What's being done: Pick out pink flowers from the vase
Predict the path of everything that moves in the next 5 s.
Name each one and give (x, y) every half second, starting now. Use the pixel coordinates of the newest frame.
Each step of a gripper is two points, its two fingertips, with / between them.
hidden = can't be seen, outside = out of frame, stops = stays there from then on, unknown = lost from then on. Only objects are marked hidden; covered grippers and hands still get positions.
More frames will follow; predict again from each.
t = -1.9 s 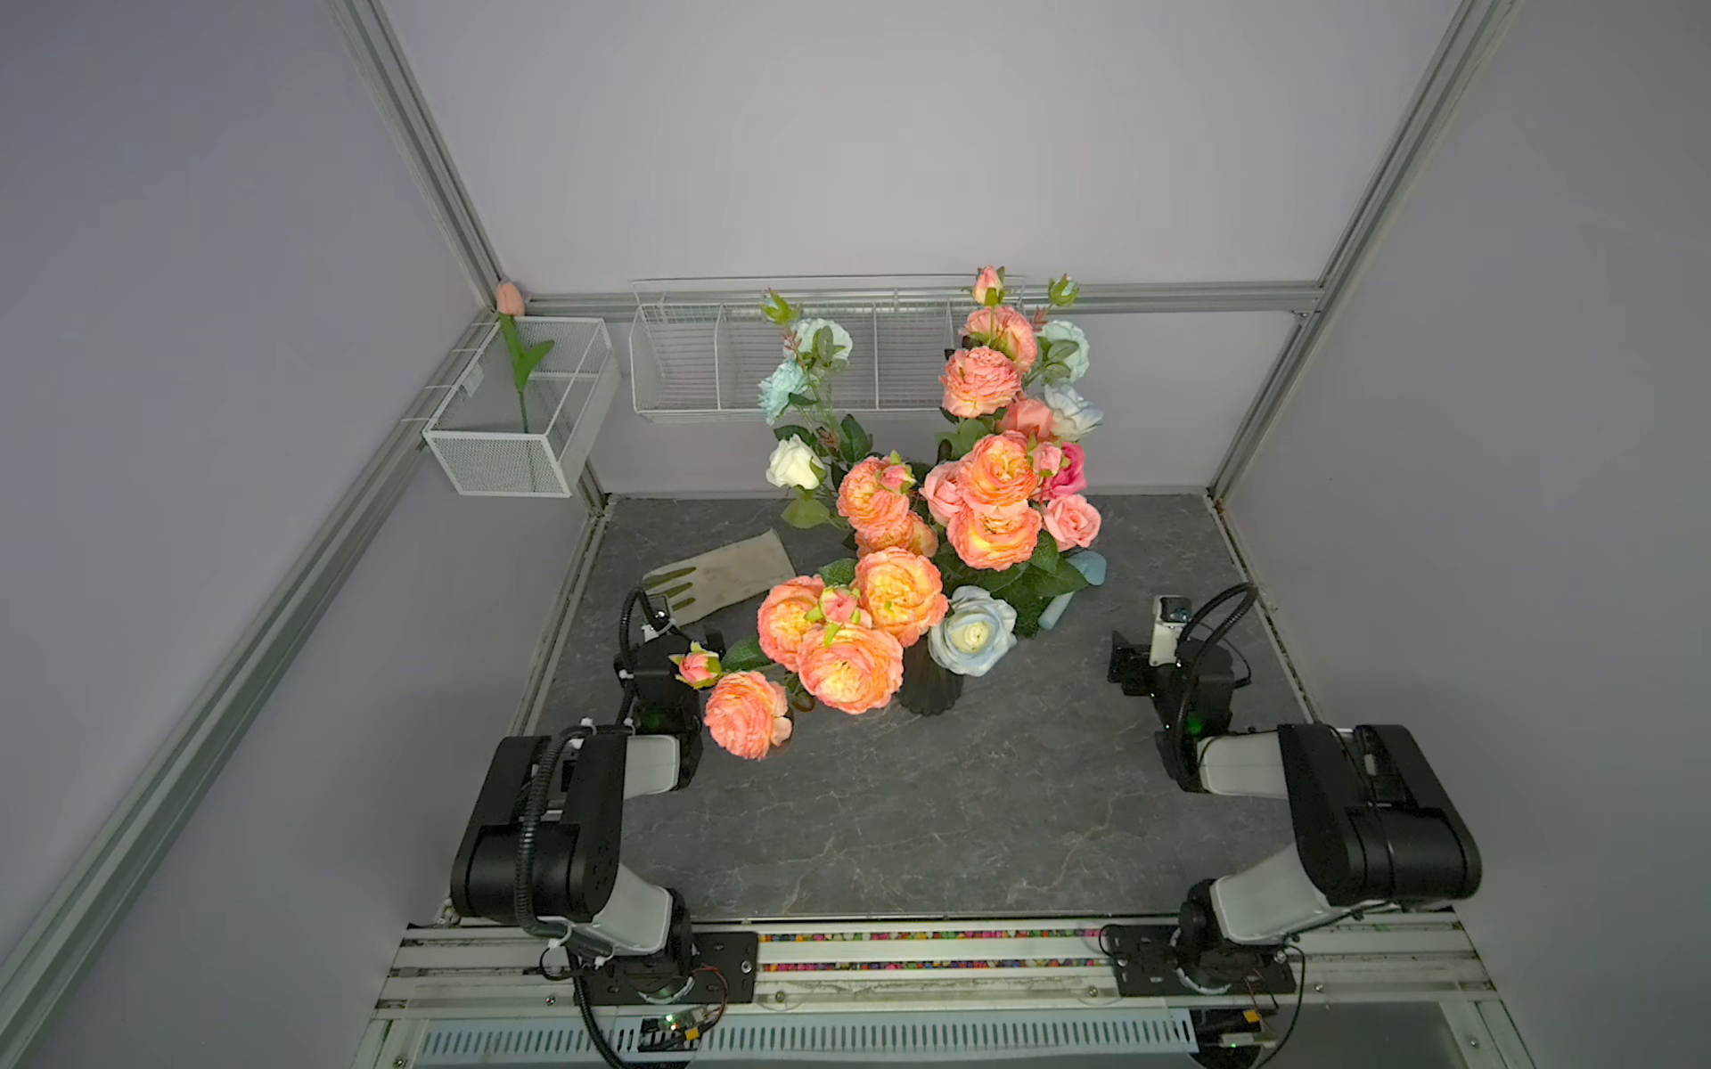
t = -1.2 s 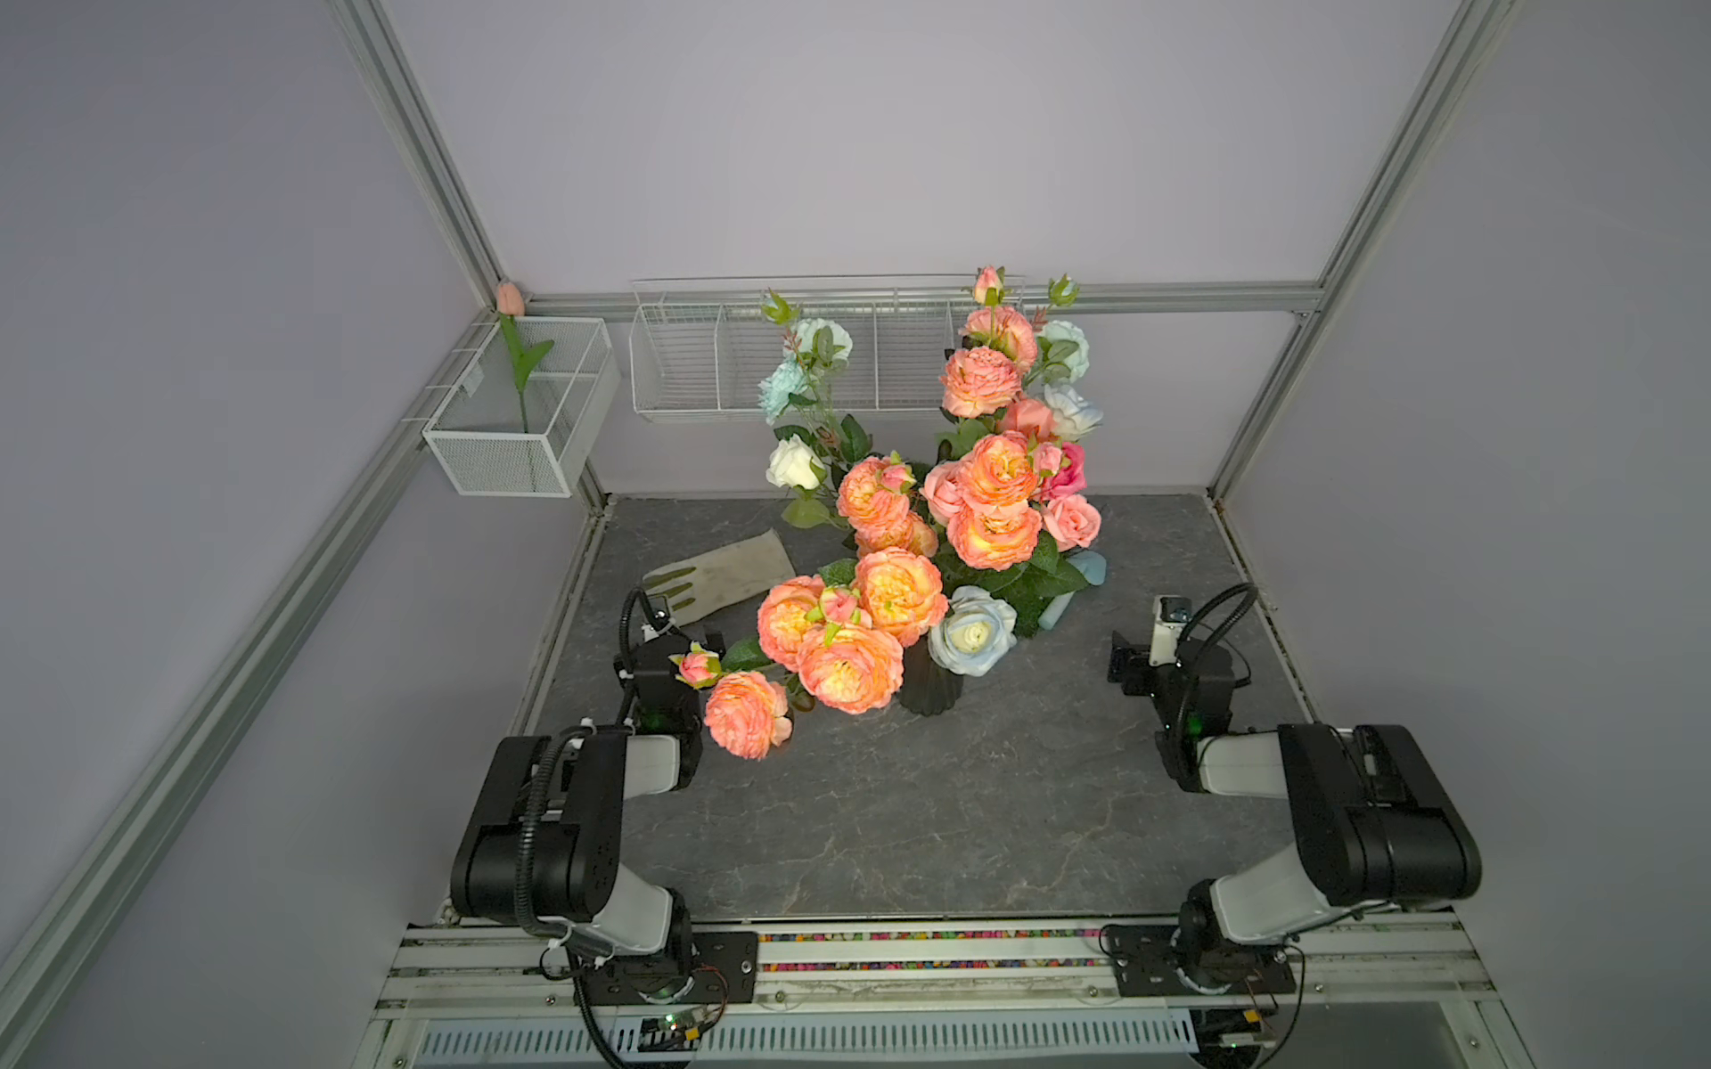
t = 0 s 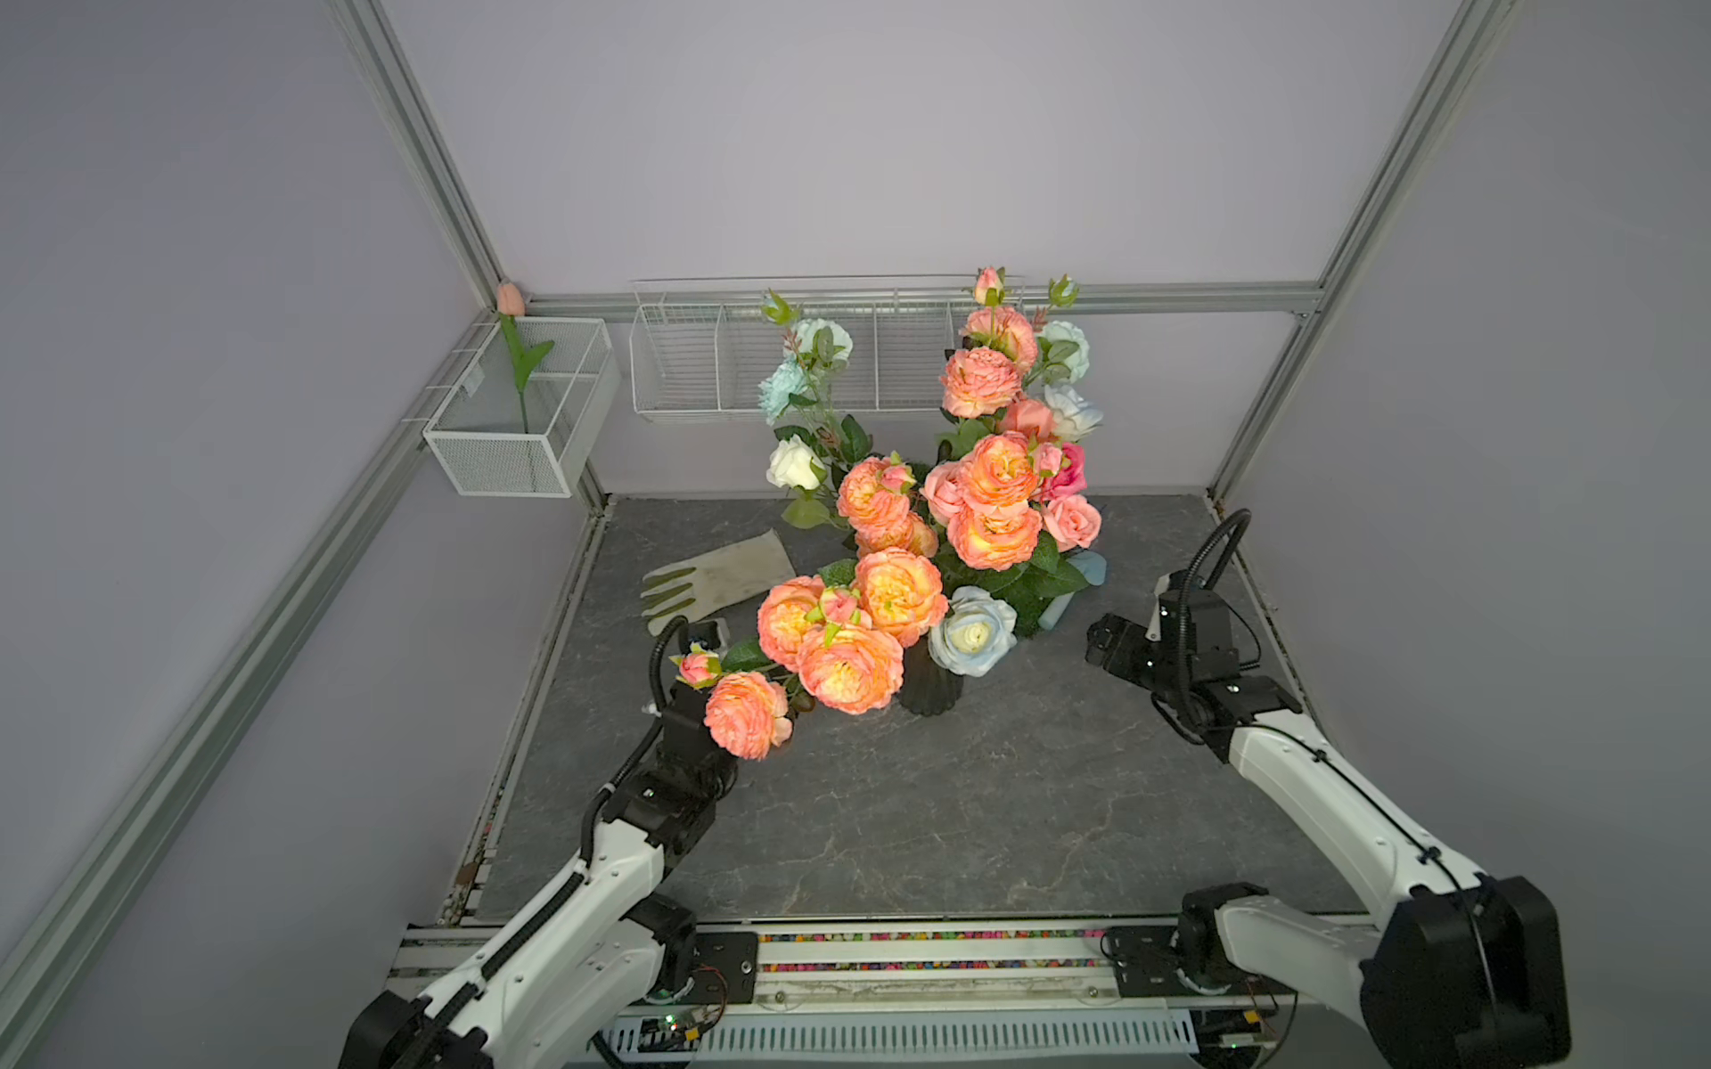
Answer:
light pink rose: (1037, 556) (1037, 556) (1037, 556) (1034, 556) (1020, 558) (993, 535) (1015, 543) (1049, 582) (1047, 592) stops
hot pink rose: (1032, 518) (1032, 518) (1032, 518) (1029, 518) (1018, 518) (977, 493) (987, 496) (1033, 527) (1031, 541) stops
coral pink peony spray: (989, 521) (989, 521) (989, 521) (985, 519) (967, 511) (933, 494) (944, 501) (983, 523) (981, 533) stops
coral pink peony spray: (781, 668) (781, 668) (781, 668) (792, 670) (827, 687) (866, 683) (860, 698) (928, 746) (891, 760) (869, 766) (864, 769)
mixed flower bouquet: (925, 497) (925, 497) (925, 497) (924, 496) (920, 492) (894, 476) (909, 487) (967, 505) (958, 516) stops
left gripper: (767, 673)/(791, 698) (833, 679)/(869, 710) (890, 670)/(938, 706) (897, 663)/(952, 699) (891, 665)/(945, 695) (890, 661)/(944, 693) (906, 667)/(960, 701) (930, 682)/(983, 717) (907, 695)/(960, 730) stops
right gripper: (1088, 657)/(1096, 623) (1053, 653)/(1060, 618) (1015, 648)/(1021, 613) (984, 640)/(991, 605) (963, 655)/(968, 621) (953, 667)/(956, 634) (973, 687)/(975, 657) (1015, 699)/(1020, 665) (1008, 676)/(1016, 644) (997, 654)/(1007, 622) (1003, 669)/(1014, 637)

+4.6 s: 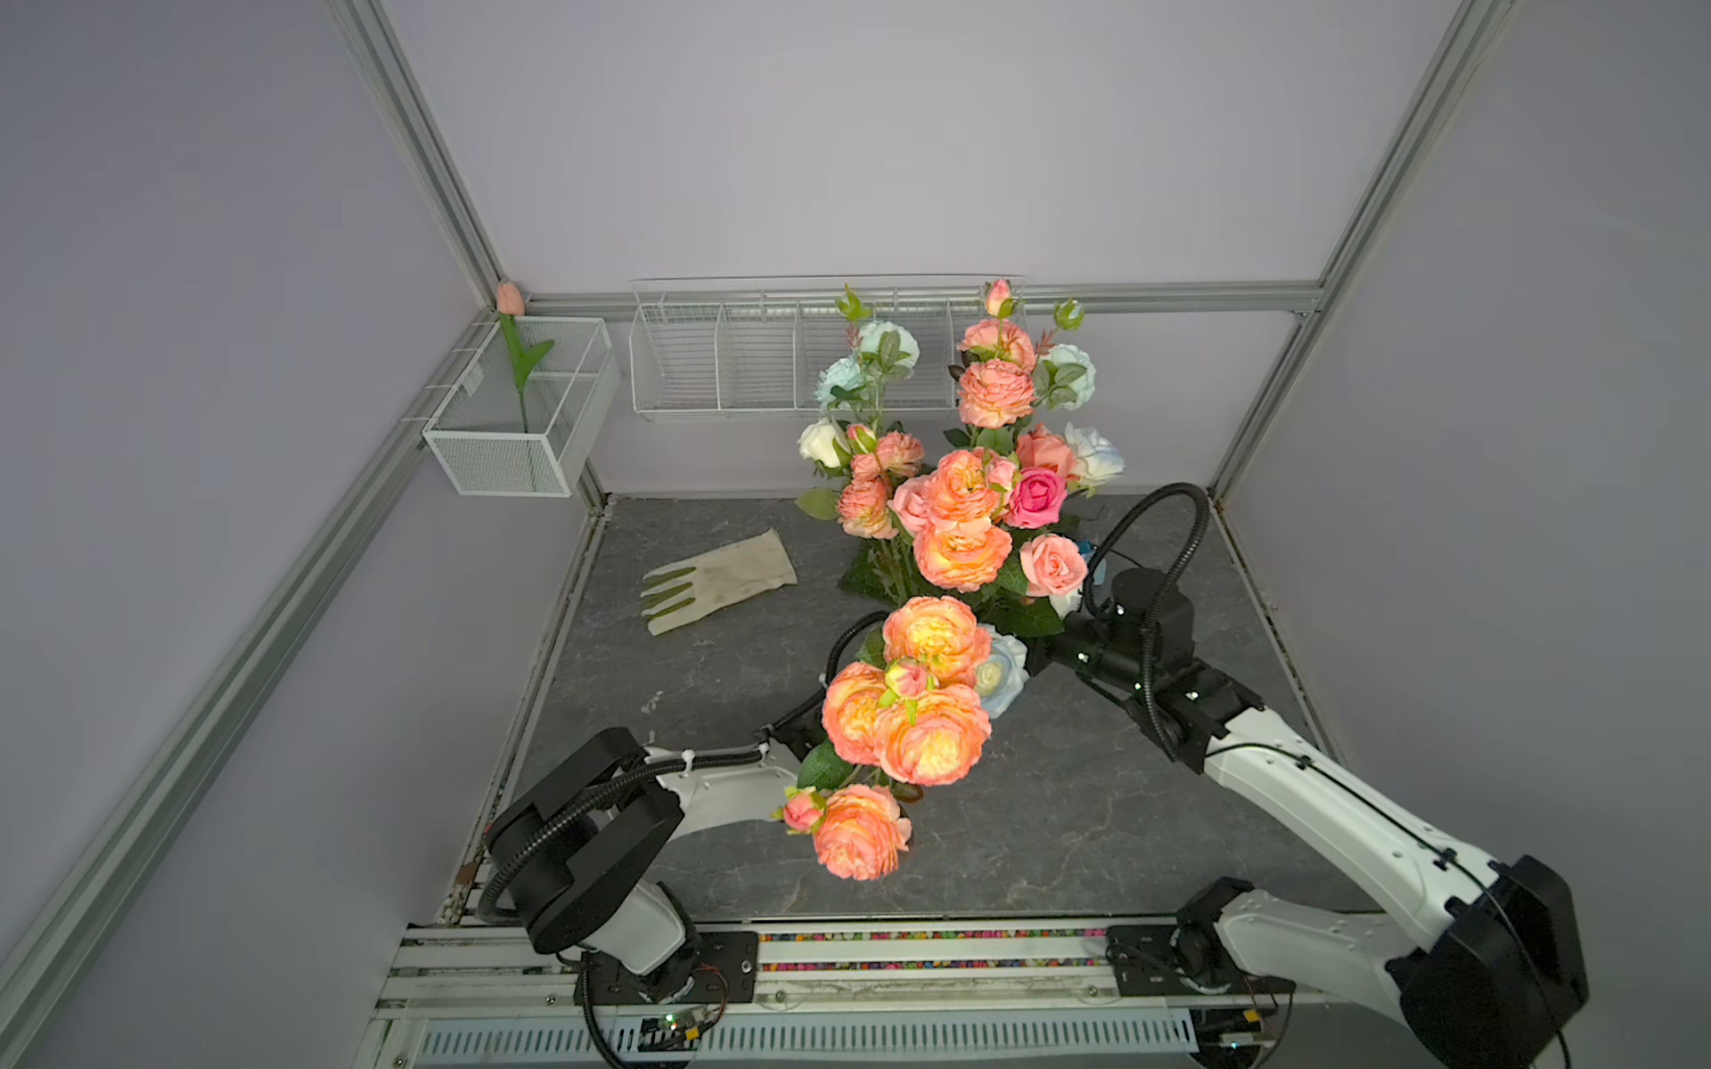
light pink rose: (1027, 599) (1043, 599) (1035, 580) (1032, 566) (1072, 560) (1192, 547) (1127, 597) (1068, 662) stops
coral pink peony spray: (866, 767) (864, 770) (861, 770) (858, 770) (853, 770) (853, 770) (856, 769) (845, 767) (828, 769) (803, 774) (797, 771)
mixed flower bouquet: (949, 521) (952, 524) (952, 524) (951, 524) (937, 521) (914, 517) (909, 516) (913, 517) (920, 523) stops
right gripper: (995, 649)/(1005, 617) (1005, 673)/(1016, 641) (995, 641)/(1005, 612) (988, 620)/(994, 607) (1020, 625)/(1026, 614) (1127, 615)/(1133, 604) (1083, 640)/(1090, 627) (1031, 657)/(1042, 633) (983, 664)/(994, 632) (967, 656)/(977, 626) (950, 634)/(959, 615)

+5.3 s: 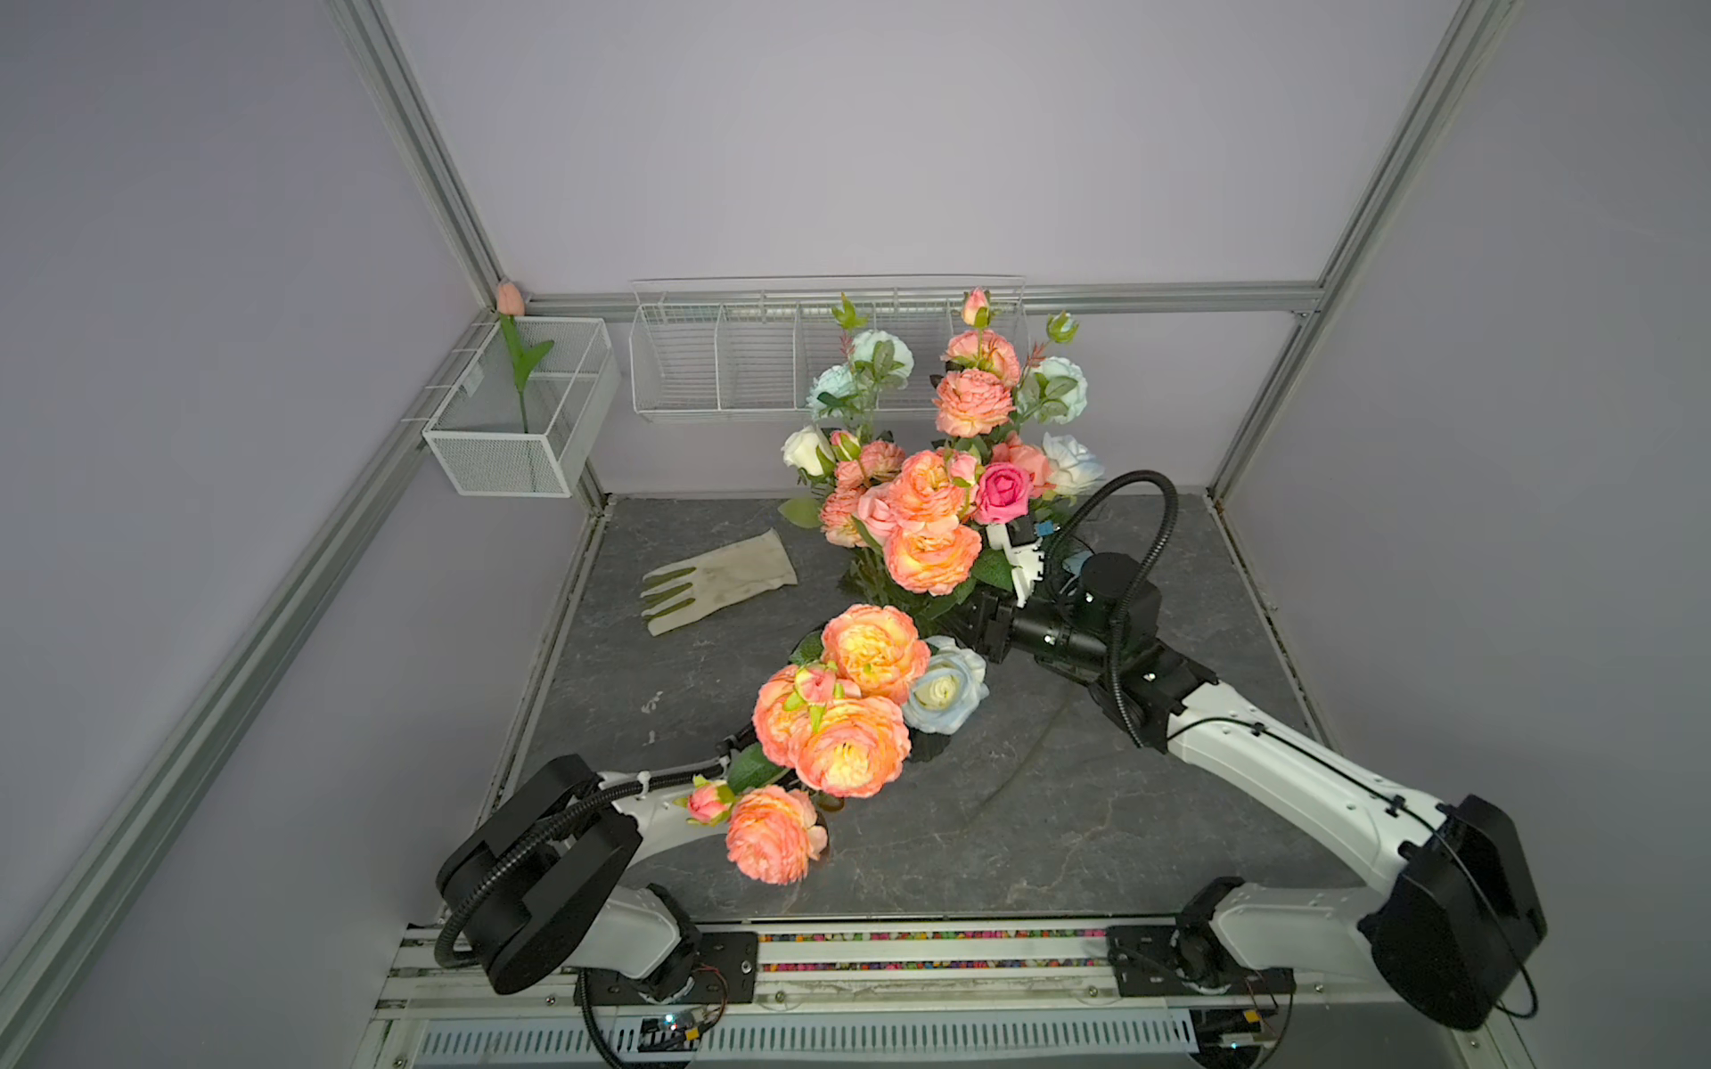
hot pink rose: (987, 540) (1067, 532) (1080, 553) (1014, 548) (1014, 541) (1019, 531) (1020, 524) (1021, 520) (1023, 524) (1022, 527) (1037, 527)
coral pink peony spray: (930, 543) (995, 577) (997, 580) (950, 540) (942, 529) (947, 516) (952, 514) (954, 509) (954, 512) (954, 516) (970, 527)
coral pink peony spray: (794, 770) (762, 751) (759, 746) (759, 741) (762, 737) (765, 731) (766, 721) stops
mixed flower bouquet: (920, 529) (914, 524) (920, 518) (905, 509) stops
right gripper: (941, 623)/(949, 609) (1008, 628)/(1013, 617) (1019, 625)/(1024, 615) (974, 637)/(984, 610) (961, 628)/(972, 599) (959, 617)/(970, 590) (960, 616)/(971, 590) (957, 617)/(968, 591) (960, 621)/(970, 594) (963, 619)/(972, 598) (983, 610)/(988, 600)

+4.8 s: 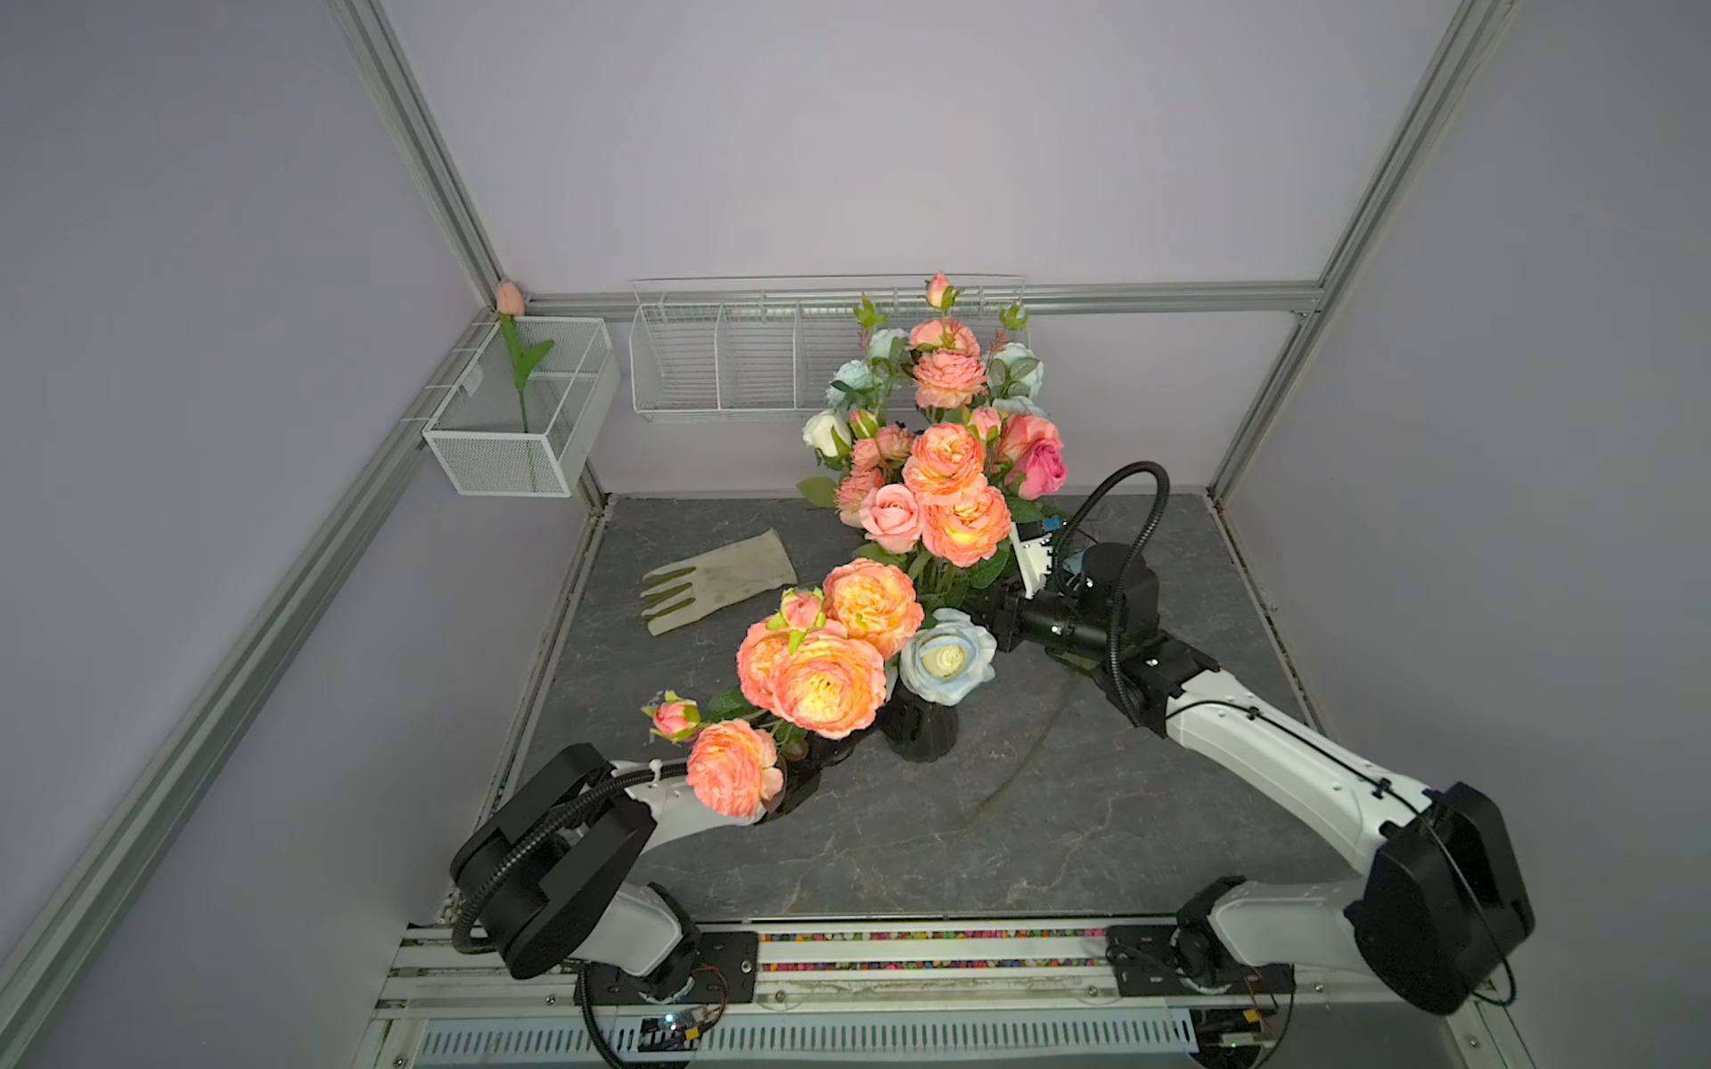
hot pink rose: (1019, 524) (1075, 534) (1233, 531) (1227, 567) (1111, 635) (1110, 660) (1126, 679) stops
coral pink peony spray: (954, 516) (1000, 548) (986, 523) (987, 517) (994, 518) (995, 521) (995, 523) (998, 511) (1032, 502) (1021, 502) (1008, 492)
coral pink peony spray: (765, 716) (781, 716) (786, 749) (790, 753) (798, 747) stops
right gripper: (965, 607)/(970, 596) (1019, 617)/(1024, 607) (1147, 625)/(1152, 614) (1156, 641)/(1162, 625) (1096, 667)/(1104, 642) (1034, 658)/(1043, 630) (971, 643)/(981, 614) (967, 615)/(974, 601) (1032, 604)/(1037, 591) (1059, 588)/(1067, 559) (962, 612)/(973, 588)

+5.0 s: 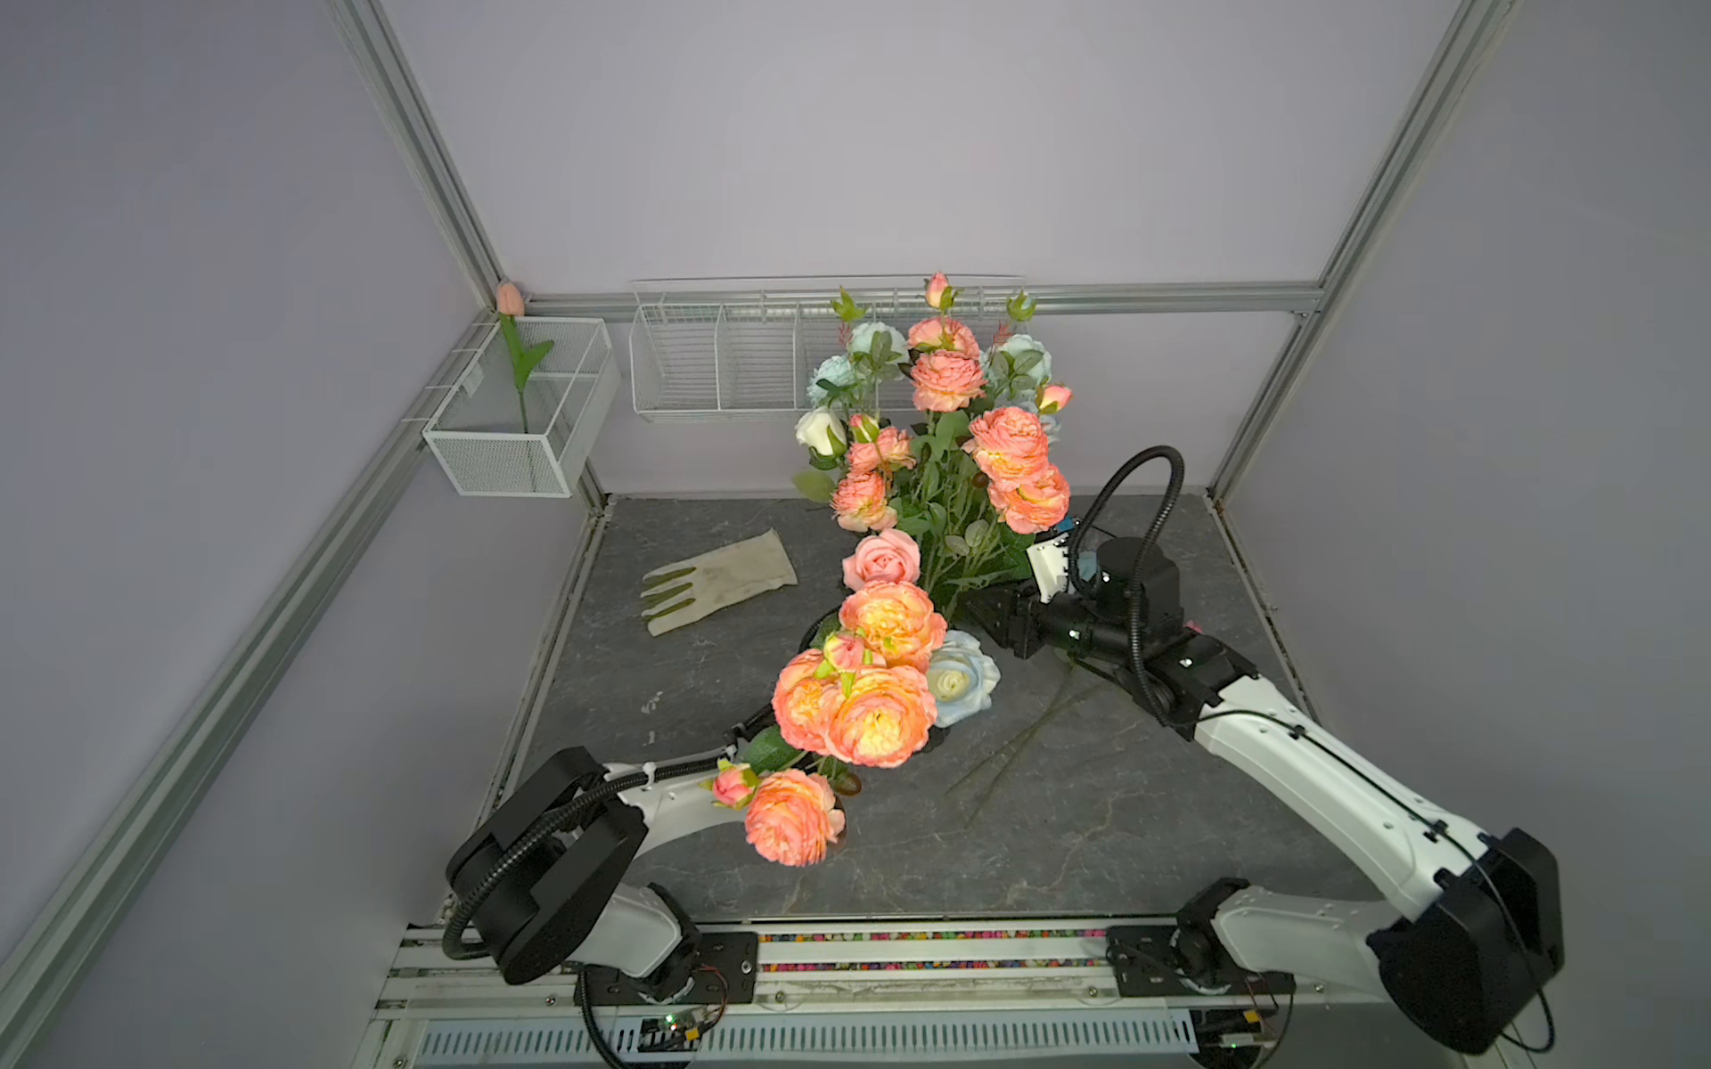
coral pink peony spray: (1008, 492) (1022, 468) (1058, 450) (1255, 427) (1337, 455) (1147, 569) (1116, 628) stops
coral pink peony spray: (807, 756) (807, 756) (808, 757) (807, 766) (791, 755) (789, 751) (789, 751) (789, 751) (789, 744) (787, 718) (773, 657)
right gripper: (962, 612)/(973, 588) (970, 596)/(977, 583) (989, 583)/(995, 572) (1121, 555)/(1129, 544) (1197, 570)/(1204, 557) (1099, 636)/(1106, 622) (1101, 636)/(1114, 608) (982, 679)/(1001, 657) (914, 733)/(924, 704) (894, 713)/(902, 687) (908, 663)/(911, 650)

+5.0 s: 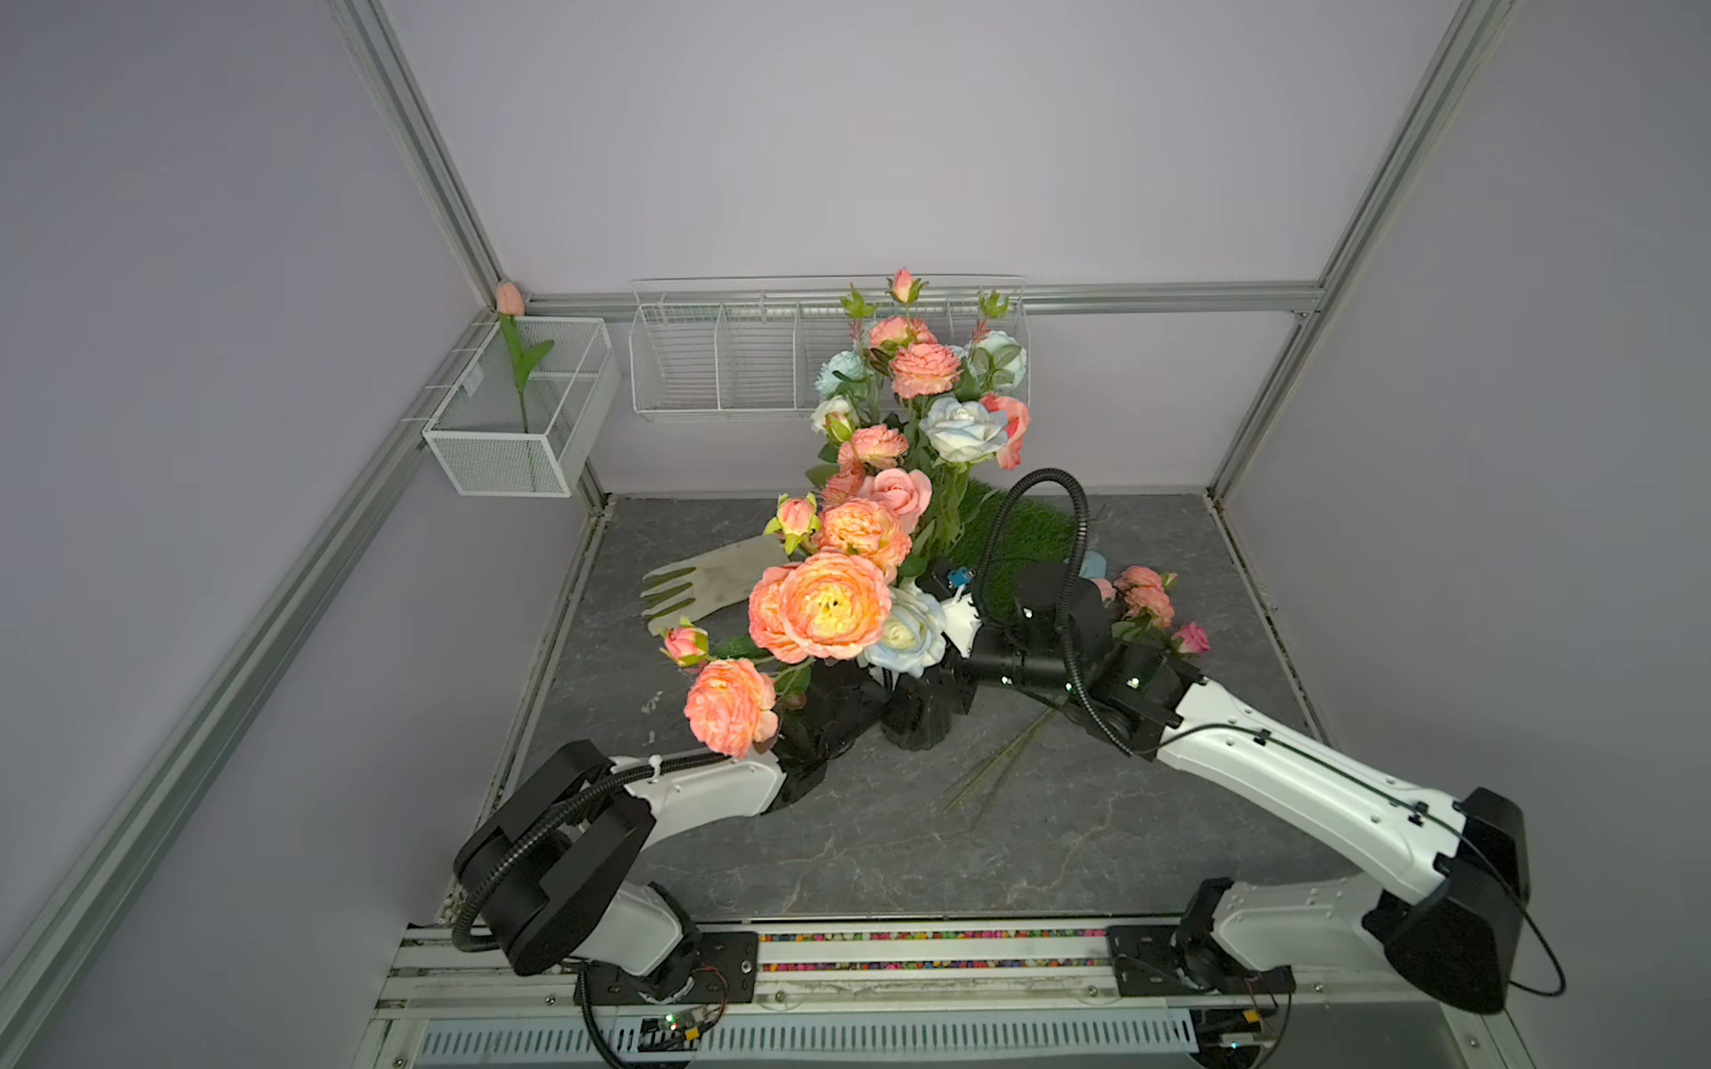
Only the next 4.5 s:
coral pink peony spray: (767, 665) (858, 543) (921, 488) (980, 376) (906, 410) (879, 426) (952, 406) (1037, 452) (1122, 499) (1148, 568)
mixed flower bouquet: (906, 481) (936, 473) (944, 469) (942, 454) stops
right gripper: (906, 663)/(909, 649) (938, 671)/(941, 657) (953, 635)/(956, 624) (949, 561)/(952, 549) (915, 582)/(918, 569) (907, 593)/(909, 582) (936, 599)/(938, 588) (1008, 610)/(1011, 599) (1080, 621)/(1084, 611) (1112, 649)/(1119, 635)

